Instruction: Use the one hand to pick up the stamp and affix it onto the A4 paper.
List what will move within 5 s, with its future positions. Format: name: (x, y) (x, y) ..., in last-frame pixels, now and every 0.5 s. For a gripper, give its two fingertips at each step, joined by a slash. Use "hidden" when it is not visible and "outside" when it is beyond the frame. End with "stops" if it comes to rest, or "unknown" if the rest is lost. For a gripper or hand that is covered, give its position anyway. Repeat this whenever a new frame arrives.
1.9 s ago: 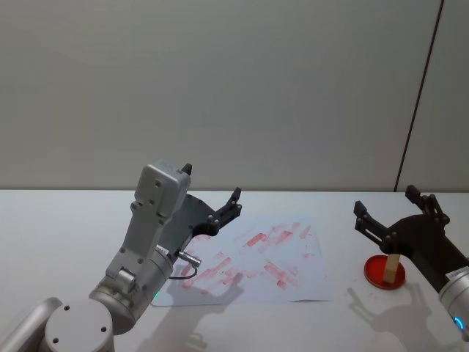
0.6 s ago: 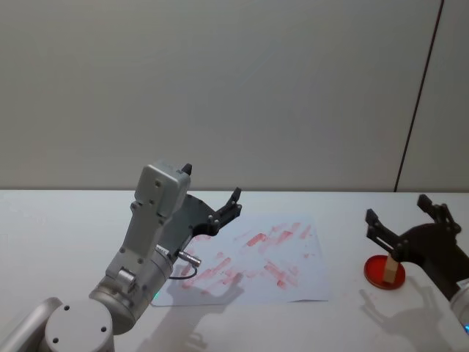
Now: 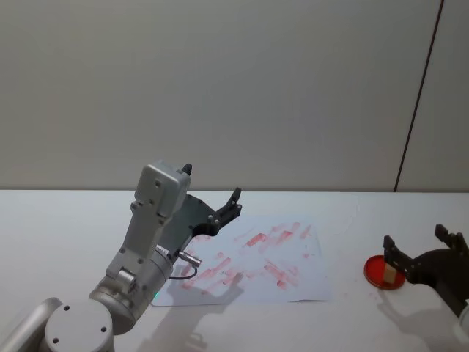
wooden stamp: (391, 267) (391, 267) (391, 267) (391, 267) (390, 266) (389, 264) (375, 246) (361, 229) (340, 218) (300, 236) (284, 259)
round red ink pad: (385, 272) (385, 272) (385, 272) (385, 272) (390, 273) (397, 274) (395, 271) (392, 269) stops
robot's right gripper: (383, 247)/(431, 236) (372, 260)/(417, 251) (365, 269)/(409, 260) (363, 275)/(407, 267) (369, 276)/(399, 270) (378, 275)/(391, 273) (379, 272)/(389, 270) (366, 241)/(377, 239) (329, 229)/(339, 226) (285, 256)/(293, 251) (270, 291)/(278, 286)

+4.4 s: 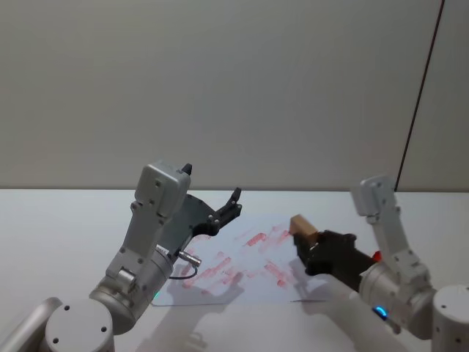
wooden stamp: (304, 230) (289, 253) (273, 276) (267, 265) (280, 219) (335, 212) (379, 228) (406, 244) (410, 252) (404, 248) (400, 251)
robot's right gripper: (295, 245)/(303, 241) (272, 285)/(280, 280) (268, 298)/(276, 293) (261, 285)/(268, 280) (274, 228)/(282, 224) (331, 227)/(339, 223) (382, 242)/(392, 239) (397, 259)/(406, 256) (403, 269)/(413, 266) (392, 259)/(402, 256) (387, 260)/(402, 255)

